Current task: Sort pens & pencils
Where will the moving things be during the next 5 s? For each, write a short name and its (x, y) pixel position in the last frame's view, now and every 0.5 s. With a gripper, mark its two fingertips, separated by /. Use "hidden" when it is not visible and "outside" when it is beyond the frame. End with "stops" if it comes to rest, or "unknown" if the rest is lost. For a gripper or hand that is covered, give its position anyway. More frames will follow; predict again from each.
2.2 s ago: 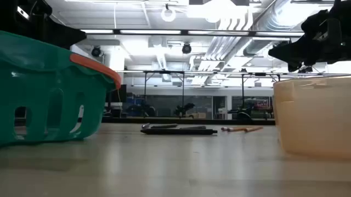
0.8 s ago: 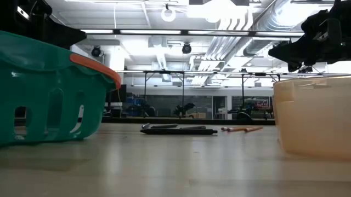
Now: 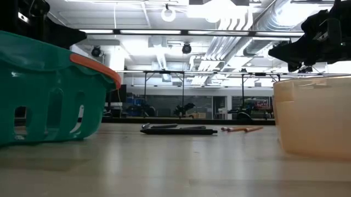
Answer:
robot's left gripper: (86, 35)/(86, 34) (80, 5)/(79, 4) outside (86, 7)/(85, 6) (114, 32)/(115, 32) (135, 56)/(135, 53) (157, 78)/(157, 75) (165, 112)/(165, 111) (181, 115)/(182, 114) (178, 126)/(178, 127) (170, 133)/(169, 134)

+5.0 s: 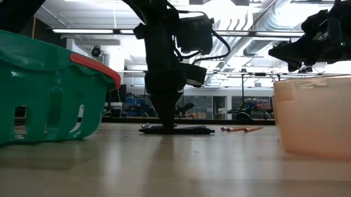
black pen: (177, 131) (177, 131) (163, 97) (145, 56) (100, 40) hidden hidden (29, 134) stops
robot's left gripper: (170, 133)/(169, 134) (169, 135)/(169, 135) (175, 106)/(175, 106) (154, 51)/(154, 50) (92, 32)/(92, 31) (16, 54)/(16, 53) outside outside (40, 67)/(40, 63) (98, 70)/(101, 67) (134, 105)/(137, 103)

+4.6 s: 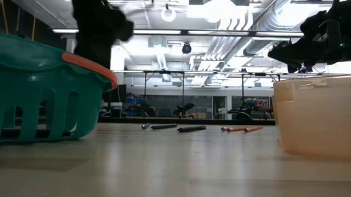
black pen: (164, 126) (164, 126) (164, 126) (164, 126) (164, 126) (170, 119) (170, 95) (132, 60) (55, 34) (23, 36) hidden
robot's left gripper: (106, 80)/(109, 78) (141, 106)/(144, 105) (164, 114)/(167, 114) (162, 121)/(165, 121) (160, 129)/(162, 130) (162, 127)/(163, 127) (167, 96)/(168, 95) (126, 62)/(126, 61) (40, 37)/(39, 36) outside outside

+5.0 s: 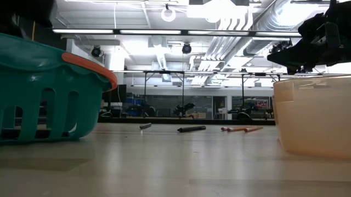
black pen: (146, 126) (146, 126) (146, 126) (146, 126) (147, 126) (148, 126) (149, 126) (156, 122) (150, 101) (119, 66) (72, 38)
robot's left gripper: outside outside (61, 62)/(58, 60) (118, 73)/(120, 71) (141, 108)/(145, 108) (144, 119)/(150, 119) (147, 126)/(152, 127) (149, 127)/(150, 127) (149, 101)/(150, 101) (115, 63)/(115, 63) (57, 38)/(56, 38)

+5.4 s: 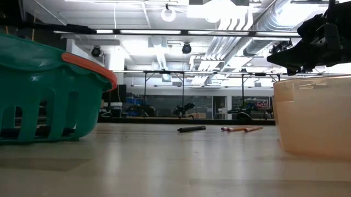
black pen: (42, 26) (37, 70) (32, 114) (30, 131) stops
black pen: (192, 129) (192, 129) (192, 129) (192, 129) (192, 129) (192, 129) (192, 129) (192, 129) (193, 129) (195, 129) (191, 121)
robot's left gripper: (22, 28)/(21, 27) outside outside (33, 55)/(25, 54) (88, 53)/(86, 52) (146, 65)/(148, 63) (186, 86)/(191, 82) (187, 118)/(192, 116) (191, 127)/(196, 127) (188, 131)/(191, 132) (187, 121)/(187, 121)

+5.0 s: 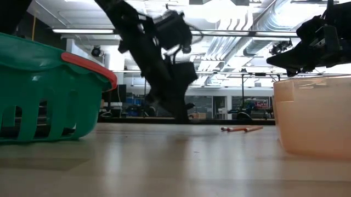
black pen: (191, 121) (172, 75) (109, 47) (65, 67) (22, 88) (24, 104) (27, 120) (29, 129) stops
robot's left gripper: (187, 121)/(187, 121) (166, 76)/(166, 76) (105, 48)/(105, 47) (11, 34)/(10, 33) outside outside (40, 19)/(37, 13) (94, 12)/(92, 10) outside (107, 0)/outside (114, 16)/(113, 16)

